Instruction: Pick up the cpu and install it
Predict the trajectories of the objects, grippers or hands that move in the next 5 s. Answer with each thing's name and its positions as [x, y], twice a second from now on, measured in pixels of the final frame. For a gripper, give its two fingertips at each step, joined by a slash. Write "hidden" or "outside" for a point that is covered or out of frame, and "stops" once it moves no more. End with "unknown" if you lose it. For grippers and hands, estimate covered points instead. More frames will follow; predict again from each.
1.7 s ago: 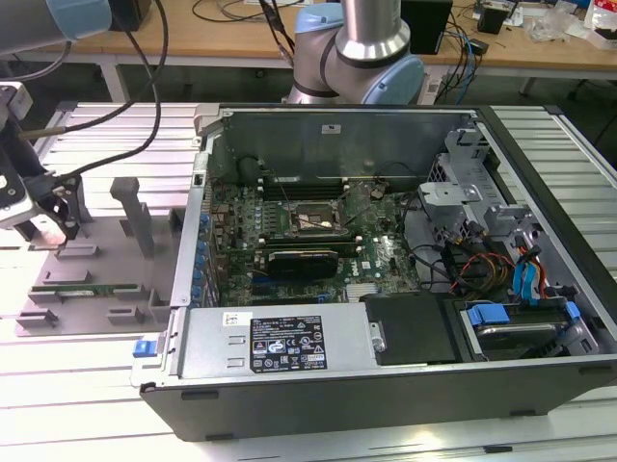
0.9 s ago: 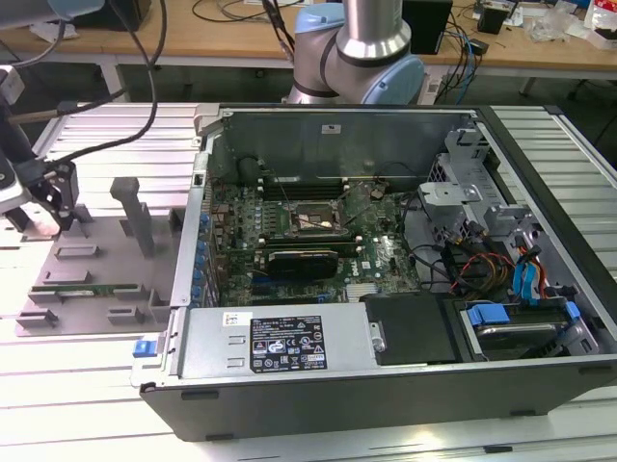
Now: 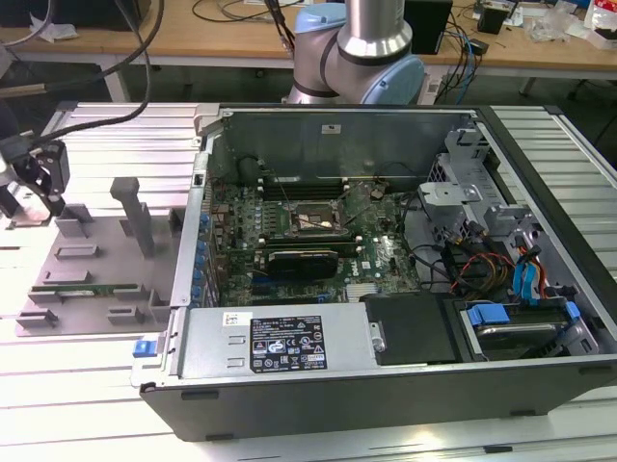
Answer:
square silver CPU: [31, 208] [25, 202] [20, 197] [16, 191] [12, 186] [9, 181] [5, 176] [1, 169] [0, 162] [0, 154] hidden
gripper: [63, 218]/[26, 220] [59, 211]/[20, 213] [54, 205]/[15, 206] [51, 199]/[11, 200] [47, 194]/[7, 195] [44, 189]/[3, 191] [40, 184]/outside [36, 176]/outside [30, 168]/outside [26, 162]/outside [20, 151]/outside

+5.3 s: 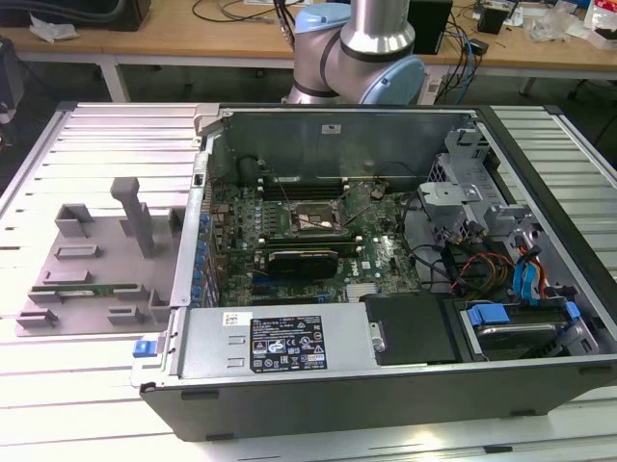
square silver CPU: hidden hidden hidden hidden [7, 120] [26, 120] [45, 120] [65, 120] [88, 120] [110, 120] [133, 120]
gripper: [17, 147]/outside [7, 132]/outside [7, 131]/outside [25, 131]/outside [42, 131]/outside [59, 131]/[12, 132] [79, 130]/[33, 131] [97, 130]/[51, 131] [117, 130]/[72, 131] [136, 130]/[91, 131] [165, 129]/[121, 130]

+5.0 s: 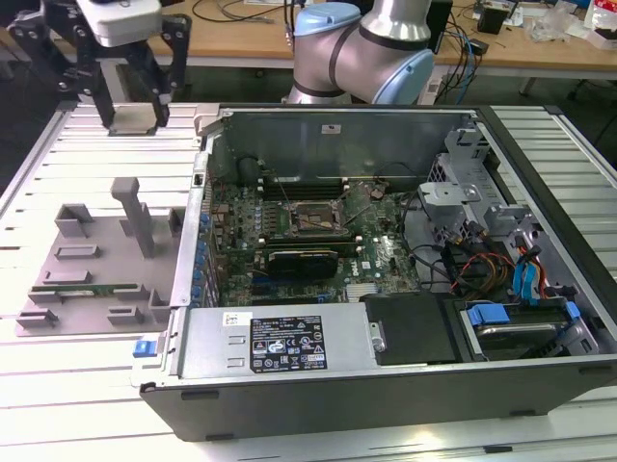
square silver CPU: [133, 120] [162, 120] [186, 120] [209, 120] [223, 122] [238, 124] [252, 126] [265, 129] [274, 136] [284, 142] [292, 148]
gripper: [165, 129]/[121, 130] [187, 129]/[143, 130] [213, 129]/[170, 130] [234, 129]/[191, 130] [253, 129]/[211, 129] [275, 129]/[233, 130] [284, 132]/[243, 132] [286, 137]/[245, 138] [298, 142]/[258, 143] [309, 152]/[270, 153] [311, 154]/[272, 155]

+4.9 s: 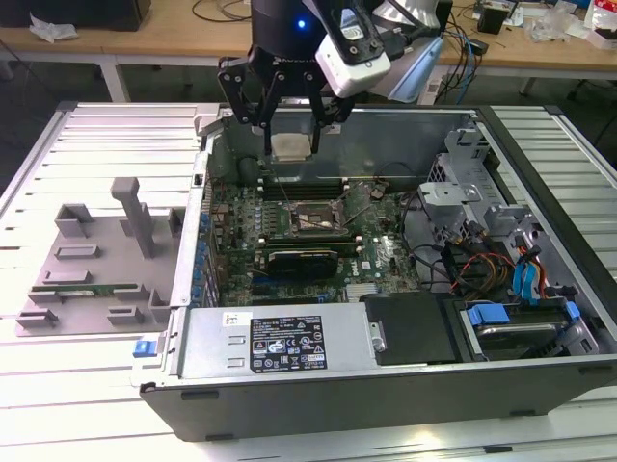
square silver CPU: [291, 147] [295, 150] [298, 152] [301, 155] [303, 159] [306, 163] [308, 167] [310, 171] stops
gripper: [310, 154]/[272, 155] [313, 156]/[275, 157] [317, 158]/[279, 159] [320, 160]/[282, 162] [323, 163]/[285, 165] [323, 165]/[286, 166] [323, 172]/[287, 173] [326, 176]/[290, 177] [329, 176]/[294, 177] stops

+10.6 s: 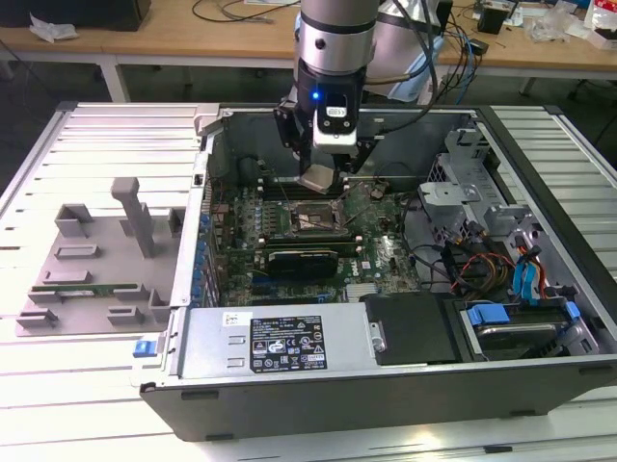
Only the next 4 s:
gripper: [334, 187]/[307, 176] [334, 189]/[309, 175] [332, 191]/[312, 174] [331, 192]/[314, 173] [330, 193]/[316, 173] [328, 195]/[320, 173] [326, 195]/[322, 174] [327, 200]/[322, 178] [327, 203]/[321, 182]

